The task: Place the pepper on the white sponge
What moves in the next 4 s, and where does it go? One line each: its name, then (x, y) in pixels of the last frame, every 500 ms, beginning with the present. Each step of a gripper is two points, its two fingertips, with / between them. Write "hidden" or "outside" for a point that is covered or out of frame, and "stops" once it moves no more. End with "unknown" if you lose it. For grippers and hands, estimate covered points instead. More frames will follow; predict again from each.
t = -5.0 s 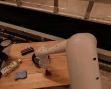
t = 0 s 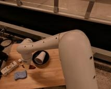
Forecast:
dark red pepper: (29, 67) (28, 67) (26, 68) (25, 68) (23, 69) (22, 69) (21, 70) (21, 69) (24, 67)
robot's right gripper: (27, 68)/(28, 66) (24, 69)/(25, 66) (24, 69)/(24, 67) (22, 70)/(23, 68) (22, 71)/(22, 69) (19, 71)/(20, 69) (19, 75)/(20, 67) (18, 77)/(20, 65) (18, 78)/(19, 66)

